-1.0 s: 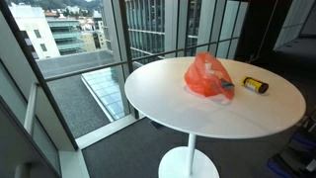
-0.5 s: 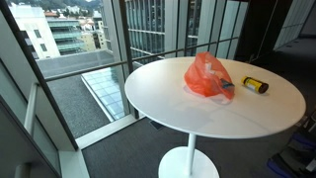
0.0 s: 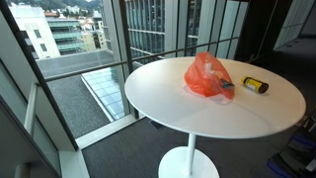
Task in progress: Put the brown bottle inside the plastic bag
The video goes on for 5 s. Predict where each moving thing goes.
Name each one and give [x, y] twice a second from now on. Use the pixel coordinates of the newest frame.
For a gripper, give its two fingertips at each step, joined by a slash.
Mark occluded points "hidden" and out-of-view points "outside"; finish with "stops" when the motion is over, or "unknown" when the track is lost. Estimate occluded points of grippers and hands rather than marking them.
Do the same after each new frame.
brown bottle with yellow label: [255, 85] [255, 85] [255, 85] [255, 85] [255, 85] [255, 85] [256, 85] [256, 85] [256, 83] [255, 80] [248, 71]
gripper: outside [300, 9]/[280, 11] [293, 28]/[273, 30] [293, 29]/[273, 31] [286, 44]/[265, 46] [276, 66]/[257, 68] [269, 77]/[251, 79] [266, 81]/[249, 84] [261, 85]/[251, 87] [259, 80]/[249, 82] [252, 72]/[242, 74]

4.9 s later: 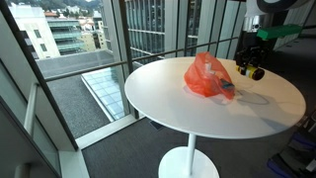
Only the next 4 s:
brown bottle with yellow label: [250, 72] [236, 68] [230, 73] [225, 77] [223, 76] stops
gripper: [254, 73]/[244, 75] [240, 68]/[231, 71] [234, 74]/[225, 76] [228, 77]/[219, 80] [226, 75]/[216, 77] [232, 71]/[217, 75] [247, 60]/[230, 67] [256, 44]/[239, 51] [266, 28]/[249, 32]

